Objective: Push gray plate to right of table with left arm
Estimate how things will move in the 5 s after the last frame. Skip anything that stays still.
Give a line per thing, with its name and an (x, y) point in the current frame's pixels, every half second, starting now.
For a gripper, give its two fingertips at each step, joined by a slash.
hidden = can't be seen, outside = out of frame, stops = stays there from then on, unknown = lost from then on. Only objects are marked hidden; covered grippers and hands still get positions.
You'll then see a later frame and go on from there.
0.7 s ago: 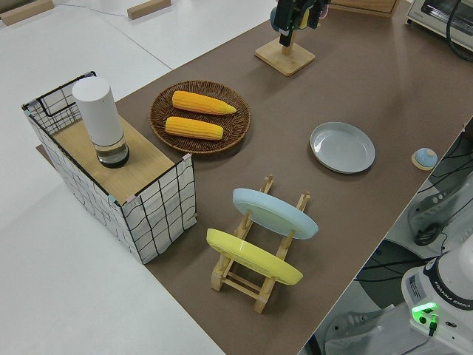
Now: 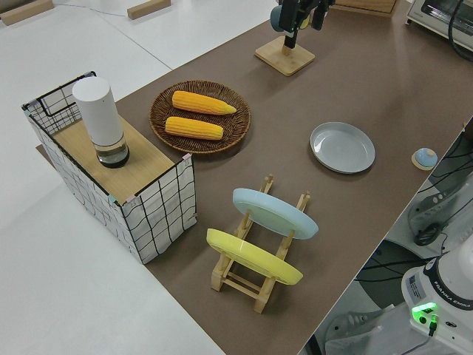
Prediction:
gray plate: (342, 147) (342, 147) (342, 147) (342, 147) (342, 147) (342, 147) (343, 147) (343, 147) (346, 143) (353, 131) (362, 117)
black robot gripper: (290, 47)/(316, 30) (299, 72)/(324, 54) (308, 97)/(332, 77) (317, 122)/(339, 101) (321, 142)/(343, 119) (324, 162)/(346, 137) (326, 169)/(348, 144) (328, 169)/(349, 145) (331, 166)/(352, 142) (341, 151)/(359, 129) (352, 136)/(369, 115)

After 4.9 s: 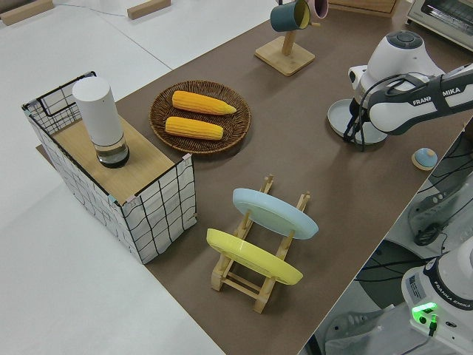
gray plate: (358, 122) (372, 104) (387, 87) (398, 74) (400, 70) (402, 67) stops
black robot gripper: (347, 141)/(365, 120) (365, 122)/(381, 103) (382, 104)/(397, 86) (393, 91)/(407, 74) (394, 89)/(408, 72) (394, 87)/(408, 70) (385, 83)/(400, 65) (375, 79)/(391, 61) (352, 78)/(370, 59) (329, 79)/(351, 60) (313, 82)/(340, 64)

